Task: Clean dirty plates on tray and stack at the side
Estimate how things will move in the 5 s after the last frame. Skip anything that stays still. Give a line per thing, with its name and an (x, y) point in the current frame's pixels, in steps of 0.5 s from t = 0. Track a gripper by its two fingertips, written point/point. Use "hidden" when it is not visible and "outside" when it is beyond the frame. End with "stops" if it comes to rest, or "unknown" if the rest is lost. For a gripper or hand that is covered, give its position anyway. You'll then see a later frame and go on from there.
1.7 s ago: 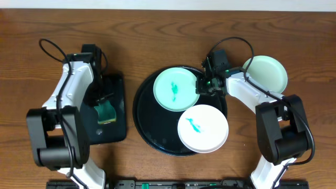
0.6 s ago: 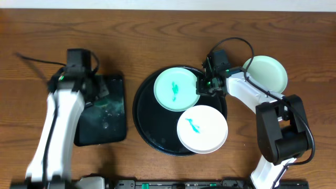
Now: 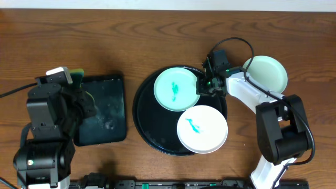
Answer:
green and yellow sponge: (79, 87) (90, 89) (103, 90) (120, 89) (143, 89) (168, 92) (179, 94) (187, 93) (174, 89) (172, 89) (184, 93)
robot's left gripper: (79, 91)/(81, 91) (82, 90)/(84, 89) (104, 102)/(105, 101) (108, 98)/(109, 98) (149, 83)/(150, 83) (169, 94)/(170, 93) (180, 94)/(181, 94) (190, 93)/(191, 92) (169, 87)/(170, 86) (159, 93)/(160, 92) (191, 100)/(192, 101)

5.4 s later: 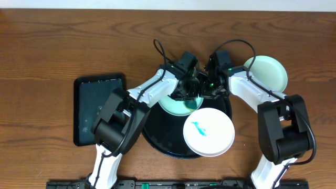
green and yellow sponge: (193, 96) (172, 81) (158, 88) (138, 80) (123, 93) (108, 107) (105, 109) stops
mint green plate: (180, 93) (178, 92) (174, 93) (174, 93) (174, 93) (174, 93) (175, 95) (175, 91) (176, 83) (176, 76) (191, 91)
white plate: (209, 132) (209, 132) (214, 124) stops
robot's left gripper: (193, 96)/(194, 96) (167, 83)/(169, 82) (155, 91)/(156, 90) (132, 79)/(134, 79) (101, 97)/(102, 96) (99, 112)/(109, 107) (83, 106)/(103, 95) (78, 111)/(100, 100) (81, 111)/(103, 100) stops
robot's right gripper: (201, 94)/(201, 94) (200, 94)/(200, 94) (196, 94)/(196, 94) (197, 95)/(197, 95) (197, 95)/(197, 95) (197, 95)/(197, 95) (197, 95)/(197, 95) (202, 88)/(202, 88) (195, 96)/(195, 96) (201, 70)/(201, 70) (209, 74)/(209, 74)

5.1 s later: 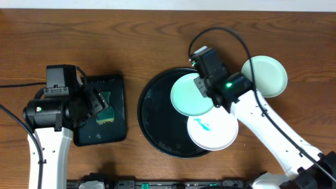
mint green plate: (194, 94) (194, 94) (190, 94) (188, 90) (189, 82) (199, 71) (201, 70) (202, 70) (198, 73) (190, 79) (190, 83)
robot's right gripper: (211, 74)/(211, 74) (209, 77)/(224, 75) (208, 91)/(216, 93) (208, 93)/(208, 93) (212, 71)/(212, 71) (220, 59)/(220, 59) (215, 55)/(215, 55) (204, 58)/(204, 58) (205, 58)/(205, 58) (205, 58)/(205, 58) (198, 69)/(198, 69)

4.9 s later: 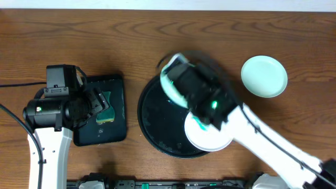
mint green plate: (184, 84) (216, 77) (248, 70) (262, 70) (263, 73) (265, 76) stops
white plate: (210, 127) (210, 127) (210, 127) (210, 127) (210, 127) (210, 127) (210, 127) (210, 127) (207, 125) (200, 122) (194, 119)
robot's right gripper: (198, 69)/(198, 69) (238, 56)/(238, 56) (279, 78)/(279, 78) (279, 78)/(285, 86) (279, 74)/(290, 86) (252, 77)/(268, 86) (232, 116)/(247, 125) (230, 127)/(239, 132) (224, 118)/(228, 120) (217, 110)/(217, 110) (205, 113)/(219, 119)

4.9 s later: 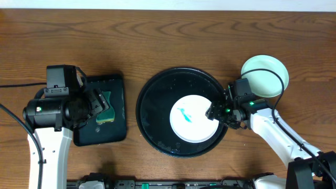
green and yellow sponge: (105, 108) (105, 108) (105, 108) (105, 108) (105, 109) (105, 108) (104, 107) (105, 107) (105, 108) (98, 91) (92, 84)
white plate: (194, 119) (194, 119) (190, 110) (189, 108) (189, 108) (188, 110) stops
robot's left gripper: (82, 113)/(104, 102) (82, 113)/(104, 102) (82, 116)/(104, 105) (85, 112)/(102, 104) (100, 113)/(112, 108) (100, 111)/(114, 106) (96, 97)/(107, 93) (100, 105)/(109, 102) (103, 106)/(103, 106) (96, 92)/(97, 92) (90, 85)/(91, 85)
robot's right gripper: (206, 114)/(220, 120) (206, 117)/(217, 123) (211, 116)/(211, 116) (210, 112)/(210, 112) (210, 113)/(210, 113) (209, 115)/(209, 115) stops

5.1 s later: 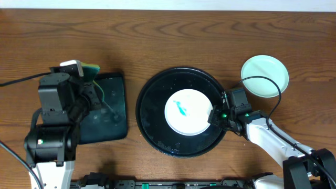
green and yellow sponge: (90, 83) (92, 83) (106, 86) (135, 92) (159, 107) (163, 114) (177, 113) (175, 115) (169, 117) (178, 107) (161, 99)
white plate: (189, 112) (188, 112) (183, 113) (176, 114) (173, 113) (173, 114) (173, 113) (173, 113) stops
robot's left gripper: (88, 85)/(90, 85) (89, 85)/(90, 85) (101, 87)/(102, 86) (136, 90)/(137, 90) (157, 108)/(158, 108) (164, 116)/(165, 116) (182, 116)/(183, 116) (154, 105)/(154, 104) (169, 117)/(170, 117) (177, 107)/(178, 106) (155, 99)/(156, 99)
robot's right gripper: (209, 117)/(209, 117) (209, 117)/(209, 117) (206, 115)/(206, 115) (196, 117)/(196, 117) (194, 115)/(194, 115) stops

